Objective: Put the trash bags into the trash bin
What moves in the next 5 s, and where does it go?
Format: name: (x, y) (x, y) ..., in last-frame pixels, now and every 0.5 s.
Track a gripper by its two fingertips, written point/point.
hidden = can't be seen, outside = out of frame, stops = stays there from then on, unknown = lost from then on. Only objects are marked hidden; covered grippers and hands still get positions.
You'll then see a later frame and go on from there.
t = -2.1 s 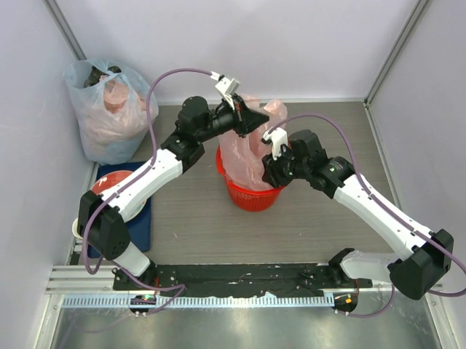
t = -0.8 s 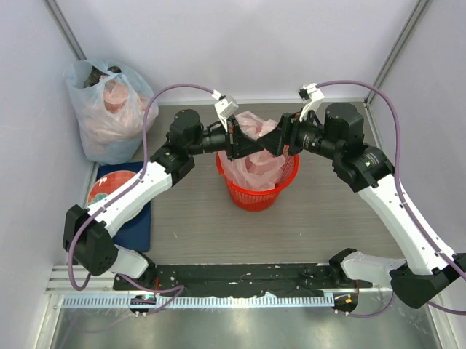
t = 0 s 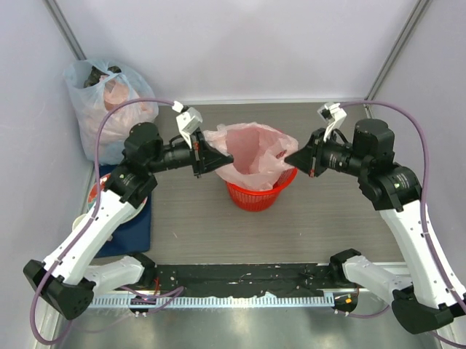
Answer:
pink plastic trash bag: (253, 156) (256, 163) (259, 169) (255, 166) (251, 166) (251, 164) (251, 160) (252, 157) (252, 156) (251, 152) (250, 148)
robot's left gripper: (234, 158)/(234, 158) (225, 192)/(225, 192) (215, 189)/(215, 189) (197, 175)/(207, 184) (179, 158)/(195, 178) (204, 150)/(214, 167) (211, 140)/(211, 140) (214, 132)/(214, 132) (210, 129)/(222, 142) (215, 133)/(218, 138) (215, 122)/(216, 123)
robot's right gripper: (286, 158)/(286, 158) (303, 187)/(303, 187) (313, 190)/(313, 190) (307, 180)/(314, 175) (310, 174)/(326, 163) (310, 165)/(318, 157) (312, 154)/(315, 152) (303, 141)/(319, 127) (302, 146)/(316, 129) (302, 140)/(302, 140) (295, 129)/(296, 128)

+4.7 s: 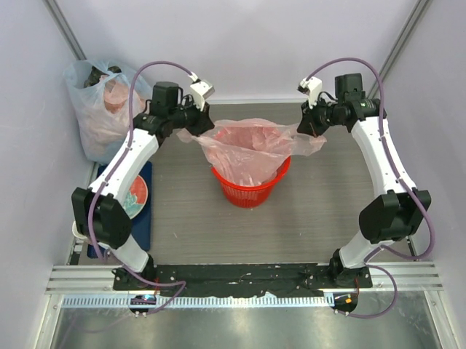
robot's left gripper: (213, 125)/(214, 126) (217, 127)/(220, 128) (213, 114)/(221, 120) (226, 111)/(232, 122) (237, 115)/(238, 115) (237, 121)/(237, 121) (233, 133)/(233, 133) (195, 100)/(210, 108) (221, 118)/(229, 134) (222, 152)/(222, 154) (221, 170)/(221, 170)
robot's right gripper: (299, 130)/(299, 130) (289, 136)/(295, 132) (286, 125)/(296, 118) (285, 128)/(293, 120) (290, 129)/(293, 125) (291, 131)/(291, 130) (294, 155)/(294, 155) (297, 150)/(299, 147) (309, 138)/(321, 132) (305, 150)/(315, 154) (305, 147)/(310, 159)

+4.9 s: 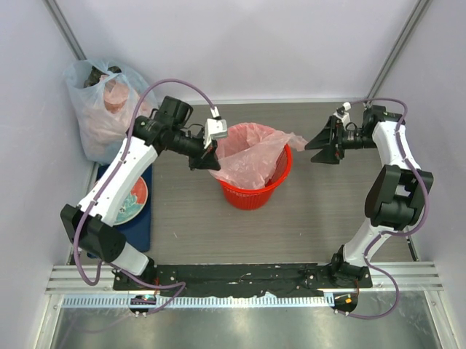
pink plastic trash bag: (252, 154) (252, 155) (252, 156) (254, 154) (256, 149) (256, 153) (254, 158) (252, 159) (253, 159) (252, 160) (248, 164)
robot's left gripper: (221, 168)/(221, 168) (223, 169)/(223, 169) (220, 174)/(220, 175) (221, 194)/(221, 194) (223, 180)/(223, 181) (224, 188)/(224, 188) (217, 193)/(217, 199) (182, 158)/(196, 167) (204, 160)/(205, 160) (194, 181)/(194, 181) (175, 167)/(189, 167)
robot's right gripper: (305, 148)/(310, 159) (302, 140)/(306, 155) (302, 146)/(302, 146) (305, 162)/(305, 162) (300, 170)/(300, 170) (307, 172)/(307, 172) (305, 172)/(305, 172) (306, 172)/(306, 172) (302, 168)/(302, 168) (301, 184)/(301, 184) (302, 183)/(312, 185)

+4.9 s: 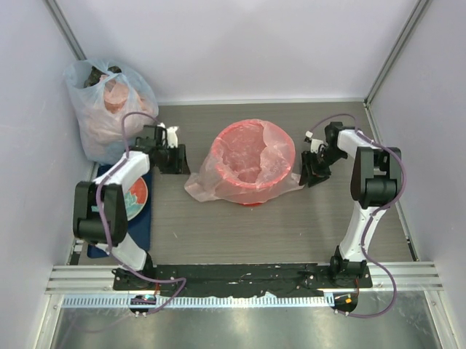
robot's left gripper: (179, 172)/(189, 172) (196, 113)/(207, 121) (251, 163)/(252, 166) (233, 187)/(234, 189) (232, 173)/(237, 188) (224, 133)/(235, 153) (214, 139)/(228, 155) (183, 116)/(203, 123) (184, 125)/(203, 129) (186, 124)/(203, 128) (187, 128)/(204, 131)
robot's right gripper: (301, 185)/(309, 186) (311, 165)/(324, 168) (292, 136)/(303, 140) (286, 139)/(297, 141) (288, 140)/(298, 140) (278, 130)/(288, 125) (271, 158)/(278, 148) (250, 178)/(257, 162) (255, 195)/(263, 180) (244, 175)/(252, 164) (237, 179)/(244, 171)

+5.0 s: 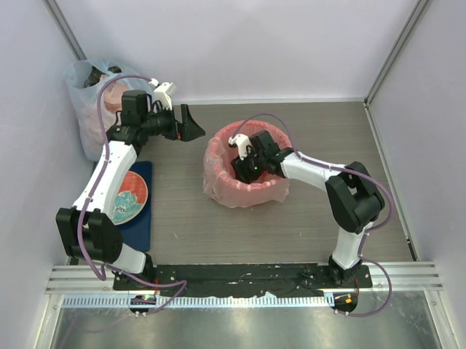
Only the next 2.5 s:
robot's left gripper: (187, 128)/(204, 131) (185, 132)/(202, 136) (183, 132)/(201, 137) (182, 133)/(199, 138) (181, 131)/(198, 137) (175, 121)/(194, 127)
robot's right gripper: (237, 181)/(245, 173) (237, 186)/(245, 176) (238, 177)/(246, 164) (254, 201)/(262, 184) (250, 196)/(260, 180) (247, 171)/(260, 151)

